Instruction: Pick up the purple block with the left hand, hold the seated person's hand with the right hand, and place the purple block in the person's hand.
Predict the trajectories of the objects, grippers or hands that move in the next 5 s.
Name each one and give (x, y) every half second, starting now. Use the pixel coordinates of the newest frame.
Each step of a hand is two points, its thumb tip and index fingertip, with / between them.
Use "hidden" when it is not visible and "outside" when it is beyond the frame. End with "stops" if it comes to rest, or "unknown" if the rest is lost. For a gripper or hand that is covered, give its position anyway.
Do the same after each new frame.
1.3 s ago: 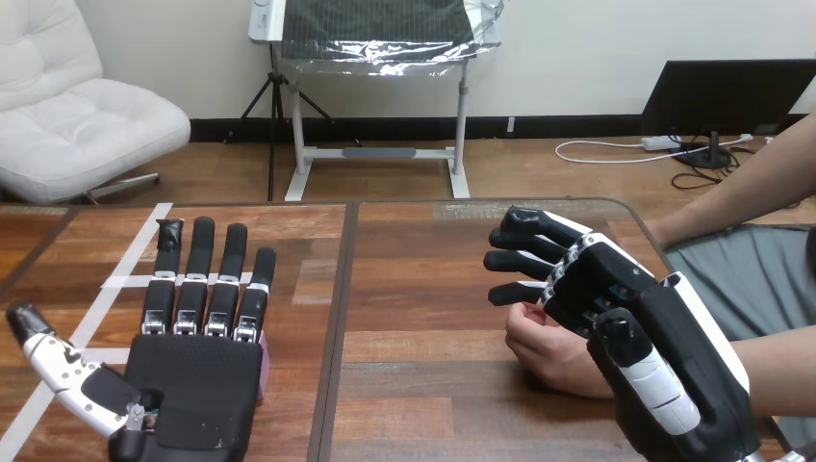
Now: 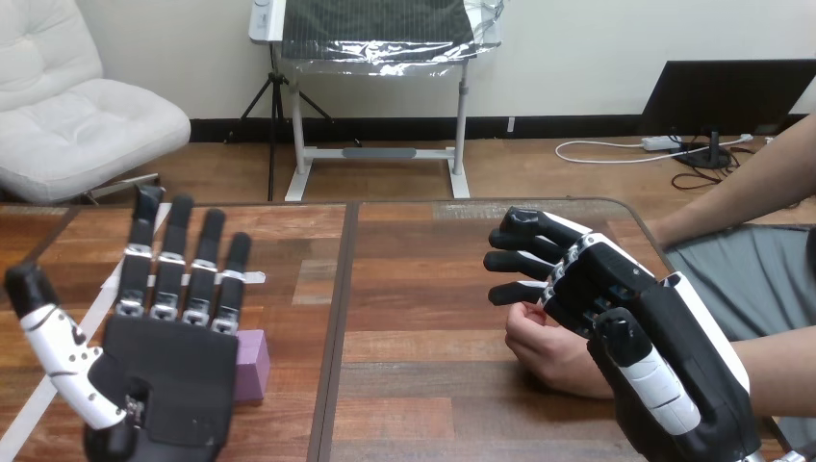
left robot hand: (19, 269)/(149, 190) (67, 245)/(156, 170) (114, 222)/(164, 150) (162, 198)/(171, 130) (228, 235)/(208, 152) (284, 274)/(241, 179) (285, 292)/(249, 203) (285, 304)/(256, 220) (286, 318)/(259, 235) (288, 338)/(262, 257) (291, 351)/(266, 273)
right robot hand: (611, 318)/(509, 219) (609, 316)/(507, 218) (607, 314)/(504, 216) (606, 313)/(502, 214) (604, 314)/(502, 214) (602, 314)/(502, 212) (595, 316)/(501, 210) (587, 319)/(500, 209) stops

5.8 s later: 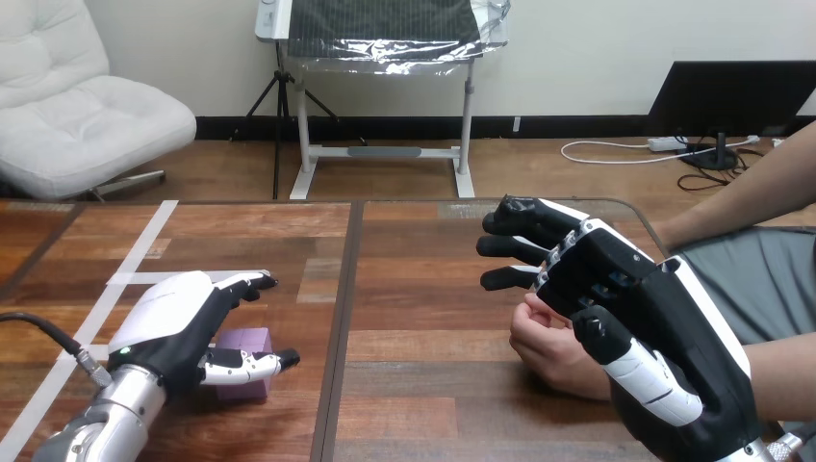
purple block: (241, 365) (241, 365) (241, 365) (241, 365) (241, 365) (240, 365) (237, 362) (227, 361) (201, 360) (176, 374) (172, 376)
left robot hand: (296, 356)/(274, 281) (293, 365)/(272, 292) (291, 376)/(273, 309) (290, 380)/(274, 313) (288, 385)/(274, 318) (282, 394)/(273, 324) (276, 392)/(272, 320) (268, 387)/(265, 327) (250, 378)/(242, 333) (245, 379)/(236, 337) (243, 379)/(234, 337)

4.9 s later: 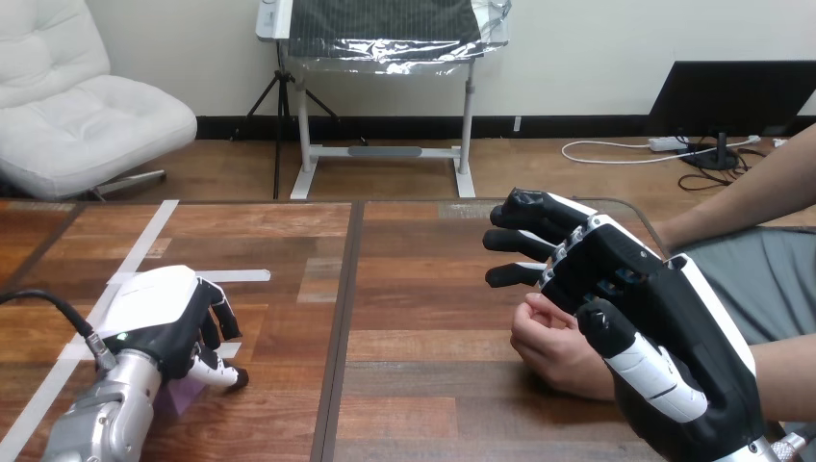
left robot hand: (243, 379)/(235, 337) (243, 379)/(233, 337) (245, 381)/(236, 331) (251, 375)/(239, 313) (265, 340)/(238, 269) (268, 322)/(230, 246) (263, 314)/(218, 237) (258, 309)/(207, 231) (248, 316)/(196, 240) (237, 327)/(184, 255) (226, 339)/(173, 271)

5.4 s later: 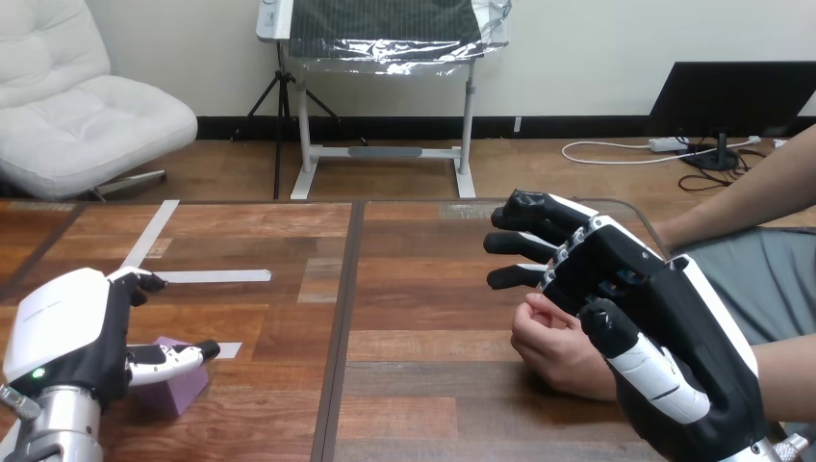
left robot hand: (217, 348)/(163, 285) (212, 358)/(157, 300) (207, 368)/(150, 315) (208, 383)/(153, 335) (215, 391)/(158, 343) (216, 389)/(160, 342) (213, 389)/(160, 344) (214, 389)/(161, 345) (210, 394)/(163, 344) (214, 394)/(169, 343) (216, 395)/(172, 344)

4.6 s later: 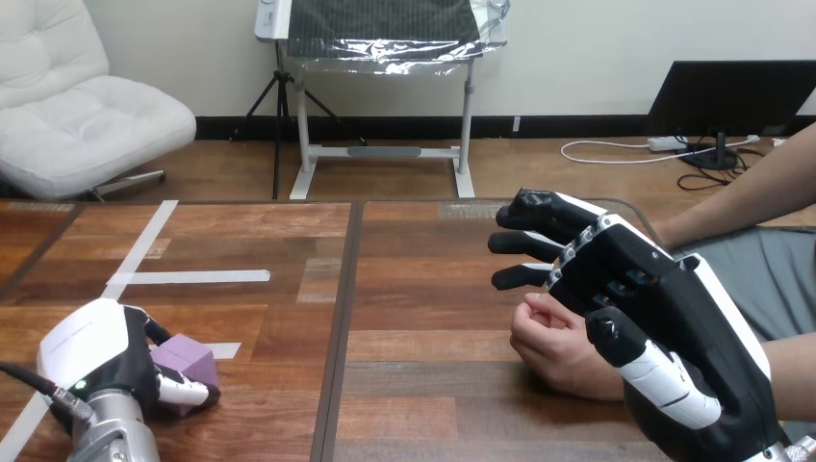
purple block: (181, 374) (184, 373) (185, 369) (197, 356) (208, 342) (225, 329) (246, 314) (258, 285) (263, 246) (269, 238) (275, 229)
left robot hand: (216, 394)/(171, 343) (217, 396)/(172, 345) (219, 391)/(172, 341) (233, 379)/(182, 329) (247, 368)/(192, 316) (267, 353)/(209, 301) (292, 339)/(228, 285) (308, 313)/(234, 252) (318, 277)/(232, 208) (325, 273)/(241, 195) (333, 268)/(250, 183)
right robot hand: (597, 317)/(519, 199) (595, 318)/(518, 199) (595, 317)/(519, 199) (577, 318)/(522, 204) (559, 320)/(525, 209) (558, 329)/(542, 217) (571, 347)/(565, 231) (592, 357)/(591, 231) (616, 360)/(621, 221) (634, 375)/(635, 228) (653, 390)/(650, 236)

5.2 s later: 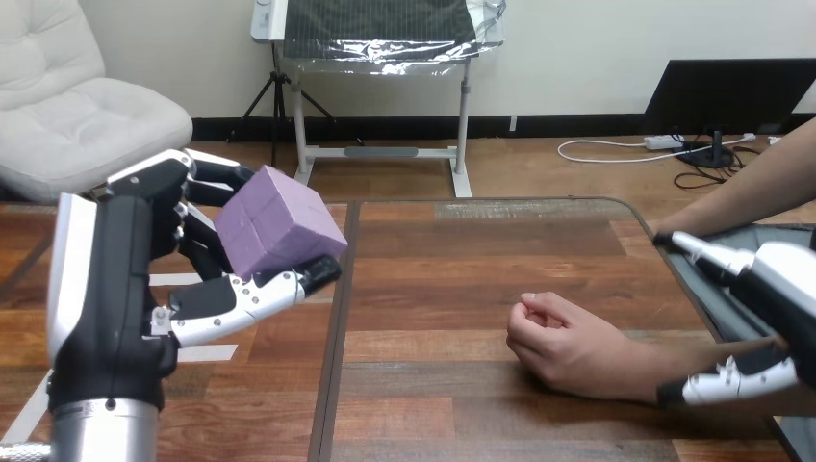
purple block: (278, 226) (280, 229) (282, 232) (284, 234) (285, 234) (285, 234) (282, 236) (281, 241) stops
left robot hand: (337, 267)/(254, 177) (337, 269)/(257, 179) (338, 272)/(259, 181) (339, 275)/(260, 184) (341, 275)/(262, 184) (341, 275)/(262, 182) (338, 278)/(258, 185) (337, 283)/(255, 190) stops
right robot hand: (660, 396)/(655, 239) (662, 423)/(640, 275) (664, 439)/(630, 300) (665, 438)/(628, 308) (663, 433)/(627, 313) (661, 428)/(627, 319) (659, 425)/(631, 329) (654, 421)/(639, 338) (650, 420)/(645, 341) stops

